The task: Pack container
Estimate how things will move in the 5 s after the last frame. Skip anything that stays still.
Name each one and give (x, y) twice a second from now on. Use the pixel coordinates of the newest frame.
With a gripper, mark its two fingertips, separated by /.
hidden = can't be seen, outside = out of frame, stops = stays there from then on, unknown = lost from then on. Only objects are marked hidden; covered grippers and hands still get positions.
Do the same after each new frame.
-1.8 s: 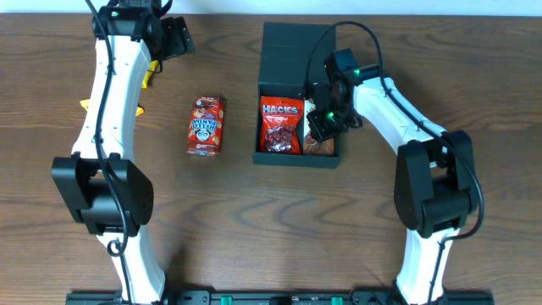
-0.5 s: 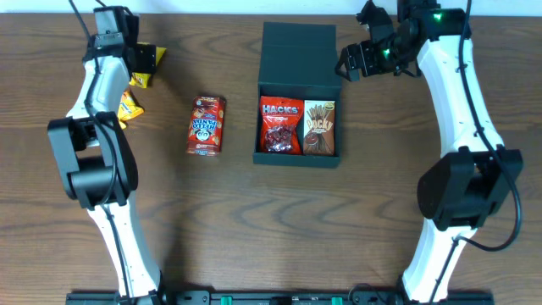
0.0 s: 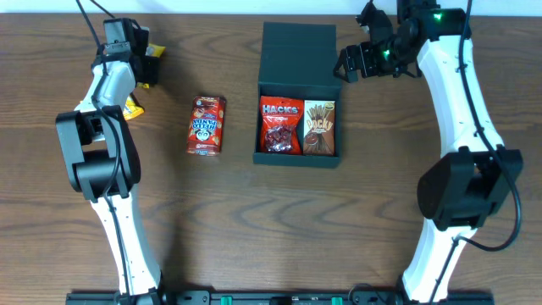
yellow candy bag: (146, 65) (150, 48) (212, 64) (271, 105) (282, 125) (279, 127) stops
robot's left gripper: (129, 67)/(148, 70) (133, 58)/(141, 59) (201, 60)/(208, 59) (279, 105)/(285, 105) (264, 126)/(296, 125) (232, 53)/(276, 46) (79, 34)/(119, 6) (69, 35)/(111, 9) (72, 34)/(114, 9) (81, 47)/(123, 26) (175, 87)/(212, 83)
robot's right gripper: (335, 72)/(368, 67) (335, 68)/(369, 63) (398, 30)/(436, 30) (428, 22)/(468, 25) (434, 22)/(474, 26) (442, 38)/(442, 38) (305, 91)/(305, 91) (275, 130)/(275, 130) (276, 140)/(276, 140) (283, 89)/(283, 89) (349, 67)/(353, 66)

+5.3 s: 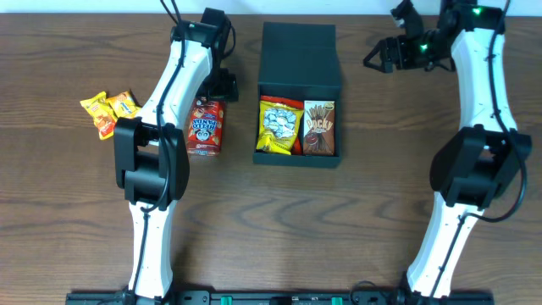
red Hello Panda box: (206, 125) (209, 123) (212, 120) (246, 106) (304, 103) (320, 125) stops
robot's left gripper: (189, 102)/(226, 101) (194, 125)/(229, 126) (201, 131)/(224, 132) (218, 79)/(243, 79) (307, 97)/(332, 101) (308, 116)/(340, 121) (271, 77)/(310, 81) (113, 36)/(155, 20) (105, 56)/(145, 42) (107, 57)/(146, 44) (81, 77)/(120, 64)
robot's right gripper: (365, 62)/(388, 59) (367, 60)/(391, 58) (366, 60)/(389, 58) (389, 36)/(415, 33) (426, 40)/(452, 41) (431, 43)/(458, 45) (438, 49)/(438, 49) (324, 94)/(324, 94) (319, 127)/(319, 127) (321, 105)/(321, 105) (321, 88)/(340, 80)

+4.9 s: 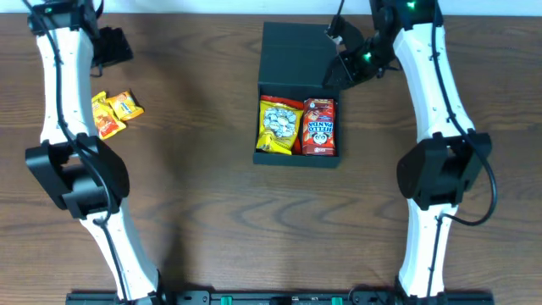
long yellow-orange snack packet: (102, 115) (102, 115) (102, 116) (102, 116) (103, 114) (104, 110) (96, 91) (169, 75) (253, 81) (285, 89) (298, 91)
robot's left gripper: (81, 70)/(121, 58) (86, 106)/(120, 89) (79, 116)/(111, 97) (88, 119)/(117, 102) (98, 115)/(114, 105) (102, 111)/(107, 108) (86, 79)/(90, 77) (180, 56)/(182, 56) (260, 73)/(261, 72) (279, 81)/(280, 80) (283, 85)/(283, 84)
robot's right gripper: (323, 86)/(336, 81) (321, 91)/(341, 83) (320, 88)/(341, 81) (320, 88)/(341, 80) (320, 87)/(341, 78) (319, 86)/(341, 77) (320, 84)/(341, 75) (345, 67)/(367, 62) (384, 58)/(408, 56) (386, 56)/(410, 55) (391, 56)/(415, 56)

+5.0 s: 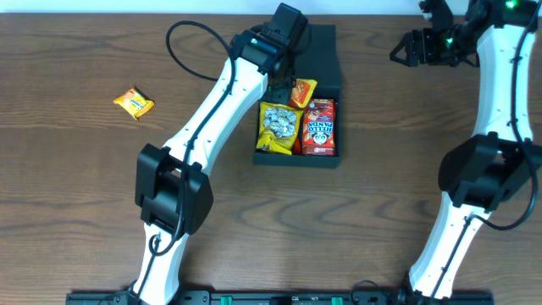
long yellow-orange snack packet: (298, 91) (294, 101) (294, 104) (294, 101) (287, 98) (283, 96) stops
robot's left gripper: (283, 85)/(283, 84) (280, 96)/(280, 95) (281, 102)/(281, 101) (285, 109)/(294, 73) (286, 84)/(308, 52) (256, 42)/(296, 27) (116, 31)/(148, 4) (82, 46)/(116, 21) (81, 44)/(117, 22) (80, 44)/(117, 22) (84, 48)/(120, 28)
robot's right gripper: (391, 56)/(415, 56) (391, 56)/(414, 56) (391, 56)/(414, 56) (391, 56)/(415, 56) (391, 56)/(415, 56) (396, 57)/(403, 57) (329, 68)/(329, 68) (274, 86)/(274, 86) (271, 96)/(271, 96) (268, 104)/(268, 104) (278, 63)/(280, 62)

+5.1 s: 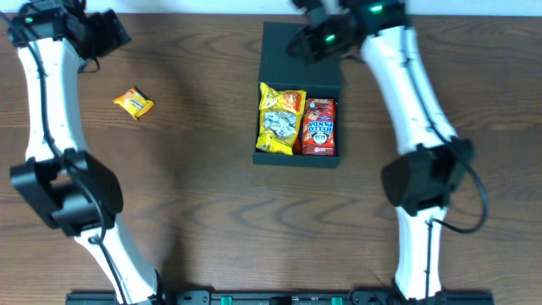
small yellow snack packet: (134, 103) (134, 103) (134, 103) (134, 103) (135, 103) (137, 103) (142, 100) (145, 96) stops
robot's left gripper: (90, 57)/(125, 37) (117, 100)/(148, 82) (122, 112)/(149, 90) (122, 115)/(149, 92) (122, 113)/(149, 91) (128, 110)/(147, 94) (135, 111)/(151, 96) (149, 76)/(171, 65) (123, 101)/(149, 85) (136, 99)/(160, 79) (138, 105)/(161, 87)
robot's right gripper: (291, 49)/(296, 47) (330, 36)/(348, 30) (329, 36)/(349, 29) (329, 36)/(349, 30) (330, 36)/(350, 30) (330, 35)/(350, 28) (333, 33)/(354, 26) (371, 25)/(393, 21) (381, 24)/(403, 21) stops

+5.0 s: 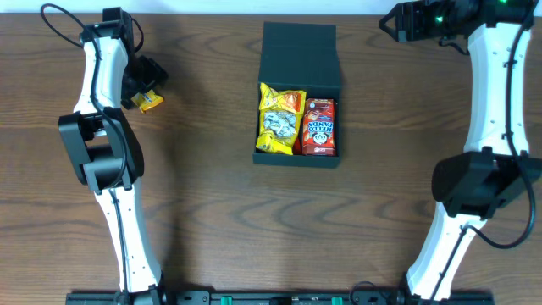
small yellow snack packet: (146, 97) (147, 97) (148, 98) (161, 90) (204, 70) (260, 96) (267, 102) (268, 111) (256, 131) (270, 139) (272, 144)
robot's left gripper: (138, 105)/(161, 87) (140, 107)/(159, 91) (143, 105)/(156, 95) (154, 94)/(167, 86) (201, 64)/(217, 59) (259, 95)/(276, 97) (275, 101)/(292, 105) (257, 116)/(274, 121) (254, 124)/(270, 129) (265, 140)/(282, 143) (267, 145)/(283, 148)
robot's right gripper: (380, 24)/(402, 21) (380, 24)/(402, 21) (380, 24)/(402, 21) (390, 22)/(412, 19) (429, 21)/(453, 22) (438, 22)/(462, 23) (438, 23)/(462, 24) (436, 28)/(460, 28) (430, 32)/(453, 32) stops

